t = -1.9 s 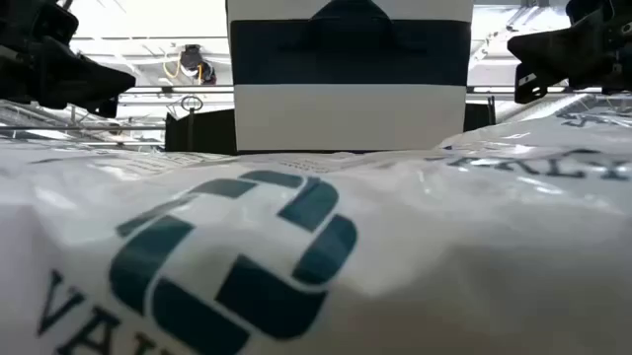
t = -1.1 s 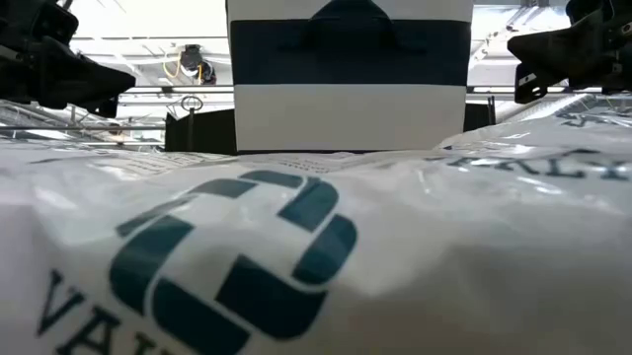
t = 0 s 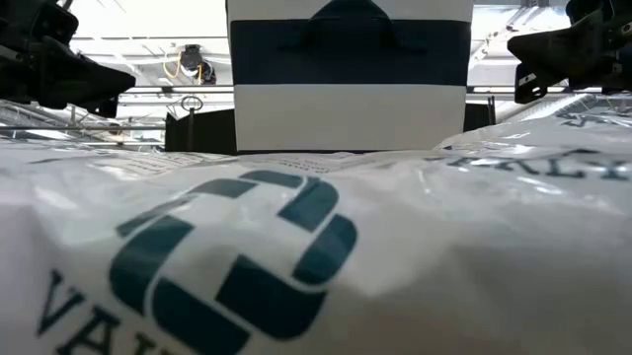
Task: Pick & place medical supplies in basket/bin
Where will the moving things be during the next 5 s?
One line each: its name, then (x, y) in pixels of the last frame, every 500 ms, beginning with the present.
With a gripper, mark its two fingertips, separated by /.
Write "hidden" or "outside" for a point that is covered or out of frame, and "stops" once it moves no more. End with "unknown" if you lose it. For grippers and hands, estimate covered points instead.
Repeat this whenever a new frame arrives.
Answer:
robot's left gripper: (131, 82)/(128, 80) (131, 82)/(128, 80) (131, 82)/(128, 80) (131, 82)/(128, 80) (132, 74)/(129, 73) (134, 57)/(130, 55) stops
robot's right gripper: (511, 66)/(511, 66) (511, 66)/(511, 66) (511, 66)/(511, 66) (510, 35)/(510, 35) (516, 16)/(516, 16) (493, 43)/(490, 46) (625, 110)/(587, 116) outside outside outside outside

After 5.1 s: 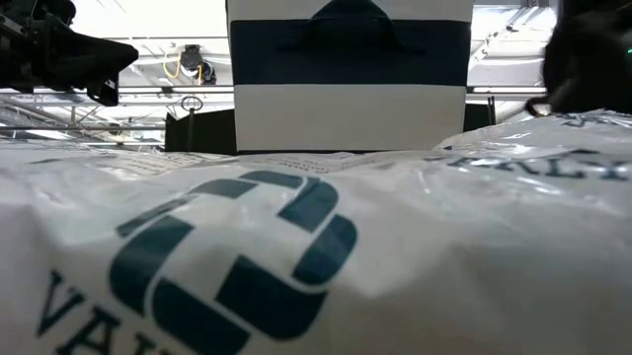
navy and white striped fabric bin: (350, 75) (350, 75) (350, 75) (350, 75) (350, 75) (350, 75) (350, 75) (350, 75) (350, 75) (341, 75) (322, 75)
robot's right gripper: outside (612, 198)/(587, 193) outside outside outside outside outside outside/(615, 179) outside outside/(628, 186) outside/(621, 167)

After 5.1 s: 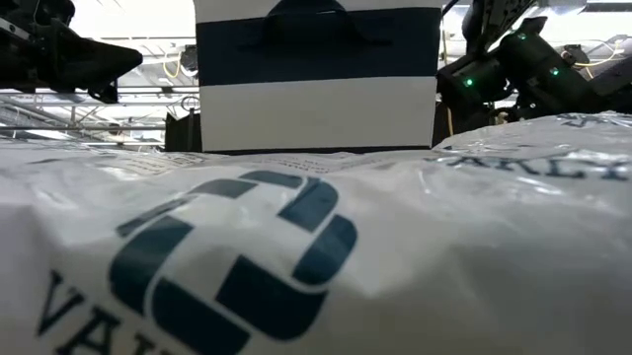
navy and white striped fabric bin: (318, 75) (318, 75) (318, 75) (318, 75) (318, 75) (321, 75) (337, 75) (352, 75) (354, 75) (349, 74) (349, 74)
robot's left gripper: (139, 59)/(136, 57) (139, 50)/(136, 48) (153, 88)/(151, 86) (158, 114)/(158, 113) (180, 120)/(180, 120) (221, 140)/(221, 140) (227, 172)/(227, 172) (257, 186)/(257, 186) (265, 187)/(265, 187) (231, 153)/(231, 153) (205, 123)/(205, 123)
robot's right gripper: outside/(622, 166) (609, 132)/(604, 134) outside outside (535, 14)/(535, 14) (516, 60)/(516, 60) (472, 99)/(472, 99) (431, 115)/(431, 115) (433, 116)/(433, 116) (478, 93)/(478, 93) (518, 73)/(518, 73)

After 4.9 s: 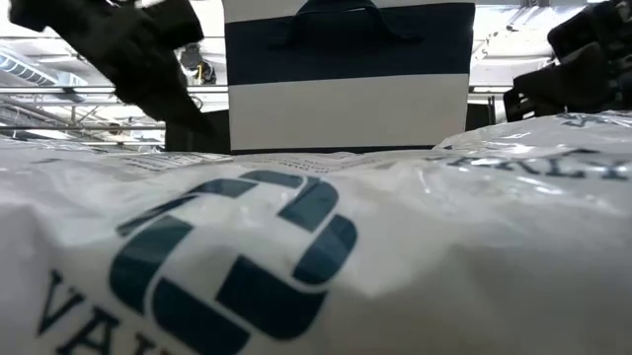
green bandage roll: hidden hidden hidden hidden hidden hidden (154, 9) (148, 20) hidden hidden hidden
robot's left gripper: (210, 131)/(210, 131) (176, 134)/(175, 132) (193, 151)/(174, 143) (193, 187)/(163, 180) (194, 241)/(166, 248) (197, 176)/(189, 175) (154, 2)/outside (143, 29)/(139, 26) outside (344, 70)/(344, 70) (362, 143)/(361, 143)
robot's right gripper: (517, 78)/(517, 78) (529, 82)/(529, 82) stops

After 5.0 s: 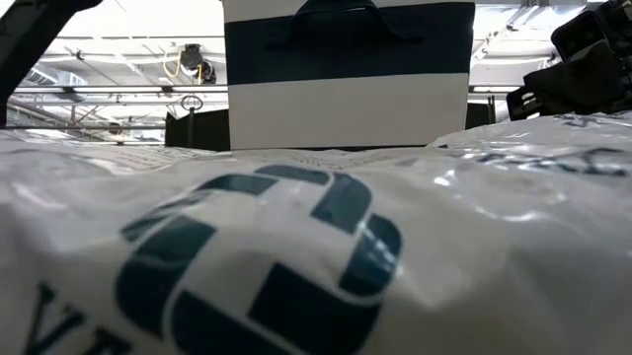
robot's left gripper: (362, 143)/(361, 143) (365, 155)/(364, 156) (334, 20)/(334, 11) outside outside (163, 120)/(131, 99) (173, 200)/(81, 190) (181, 216)/(102, 213) (158, 93)/(157, 93) (166, 137)/(134, 122) (183, 242)/(105, 264)

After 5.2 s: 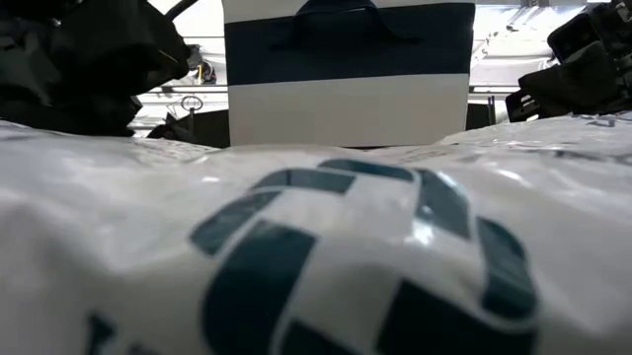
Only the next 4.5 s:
navy and white striped fabric bin: (349, 74) (349, 74) (349, 74) (349, 74) (349, 74) (349, 74) (349, 74) (348, 74) (347, 73) (331, 70)
robot's left gripper: (186, 236)/(119, 253) (160, 201)/(138, 202) outside (139, 23)/(130, 17) outside (351, 84)/(350, 82) (356, 168)/(355, 168) (357, 104)/(355, 100) outside (199, 33)/(198, 32)
robot's right gripper: (523, 87)/(523, 87) (523, 87)/(523, 87) (523, 87)/(523, 87) (524, 88)/(524, 88) (523, 88)/(523, 88) (524, 87)/(524, 87) (524, 87)/(524, 87) (524, 87)/(524, 87) (524, 87)/(524, 87) (529, 28)/(529, 28)

